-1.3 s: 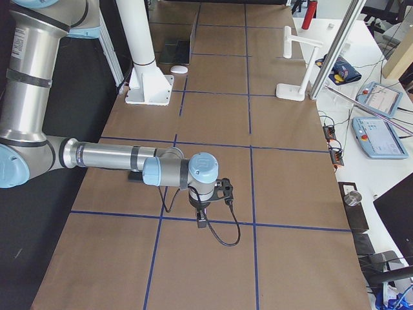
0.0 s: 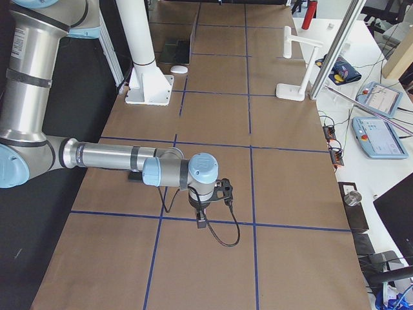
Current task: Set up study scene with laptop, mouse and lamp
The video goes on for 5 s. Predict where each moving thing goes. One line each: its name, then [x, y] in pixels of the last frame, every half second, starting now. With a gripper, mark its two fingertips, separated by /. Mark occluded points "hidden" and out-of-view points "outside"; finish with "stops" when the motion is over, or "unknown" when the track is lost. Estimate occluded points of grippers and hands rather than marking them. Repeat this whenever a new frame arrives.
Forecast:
grey open laptop: [179, 48] [179, 48] [179, 48] [180, 48] [180, 48] [184, 48] [188, 48] [196, 50] [208, 54] [223, 59] [237, 68]
robot's left gripper: [229, 6]/[220, 8] [215, 16]/[203, 16] [205, 26]/[192, 25] [201, 30]/[189, 28] [197, 31]/[193, 31] [198, 30]/[197, 30] [203, 27]/[202, 27] [211, 28]/[210, 28] [222, 30]/[222, 30] [238, 37]/[237, 37] [252, 45]/[251, 45]

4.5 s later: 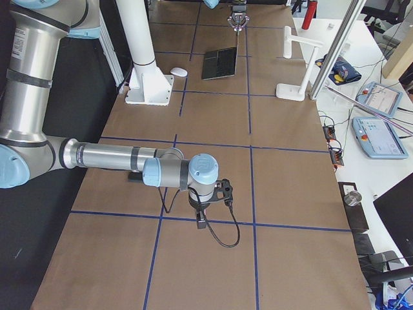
grey open laptop: [223, 59] [237, 68] [242, 73] [247, 78] [251, 81] stops
robot's left gripper: [238, 37]/[237, 37] [252, 45]/[251, 45] [263, 52]/[262, 52] [268, 60]/[267, 60] [268, 60]/[265, 61] [272, 54]/[267, 55] [270, 44]/[264, 45] [262, 32]/[255, 34] [252, 20]/[245, 22] [246, 8]/[238, 11] [239, 3]/[233, 7]
robot's right gripper: [197, 202]/[200, 224] [197, 202]/[200, 224] [197, 202]/[200, 224] [197, 202]/[199, 225] [197, 202]/[199, 225] [197, 202]/[199, 225] [197, 202]/[199, 224] [197, 202]/[200, 224] [197, 202]/[200, 224] [198, 200]/[201, 222] [200, 186]/[203, 208]

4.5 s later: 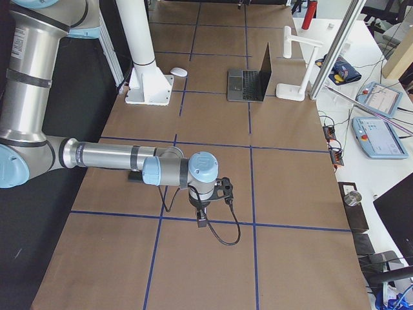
robot's left gripper: [246, 8]/[238, 11] [239, 3]/[233, 7] [239, 2]/[233, 7] [237, 0]/[231, 5] stops
robot's right gripper: [198, 200]/[201, 222] [200, 186]/[203, 208] [188, 173]/[188, 194] [173, 167]/[171, 187] [166, 171]/[163, 190] [163, 173]/[159, 190] [160, 171]/[157, 186] [158, 175]/[157, 180] [162, 169]/[162, 169] [180, 161]/[180, 161] [203, 150]/[202, 150]

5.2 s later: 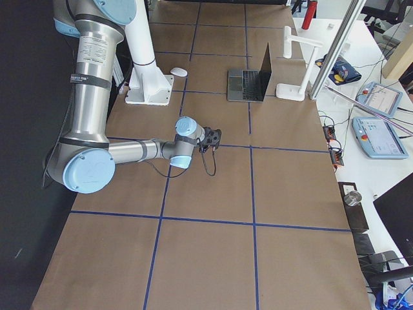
robot's left gripper: outside/[230, 4] outside/[230, 4] outside/[231, 4] outside/[231, 4] outside/[231, 5] [230, 9]/[227, 13] [220, 23]/[216, 28] [209, 34]/[203, 40] [195, 47]/[190, 53] [185, 58]/[178, 65] [184, 67]/[177, 75]
robot's right gripper: [211, 144]/[211, 144] [233, 125]/[233, 125] [250, 116]/[250, 116] [254, 117]/[253, 121] [255, 117]/[253, 131] [251, 133]/[251, 149] [242, 161]/[245, 179] [221, 180]/[226, 199] [207, 193]/[213, 214] [205, 198]/[210, 219] [205, 197]/[210, 218]

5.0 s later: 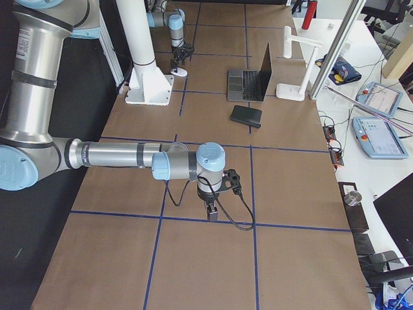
white computer mouse: [179, 72] [179, 72] [179, 71] [180, 69] [188, 69] [200, 70] [212, 75] [226, 87] [241, 100] [245, 107] [244, 112]
robot's left gripper: [184, 67]/[177, 75] [183, 69]/[177, 76] [182, 71]/[177, 77] [182, 71]/[178, 75] [190, 66]/[185, 70] [202, 67]/[198, 71] [214, 71]/[211, 76] [228, 82]/[226, 87] [244, 98]/[243, 104] [251, 106]/[251, 112] [247, 109]/[247, 116]

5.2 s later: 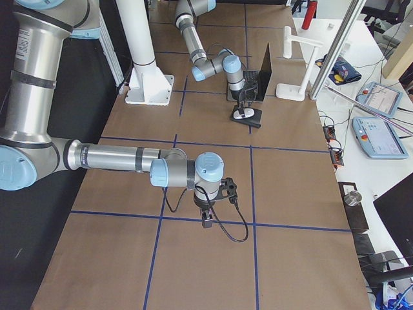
robot's left gripper: [245, 110]/[245, 117] [244, 107]/[244, 117] [244, 98]/[244, 107] [235, 73]/[232, 82] [230, 49]/[225, 56] [230, 29]/[223, 35] [228, 11]/[223, 17] [225, 3]/[222, 9] [222, 1]/[220, 8] outside/[219, 3] outside/[216, 1]

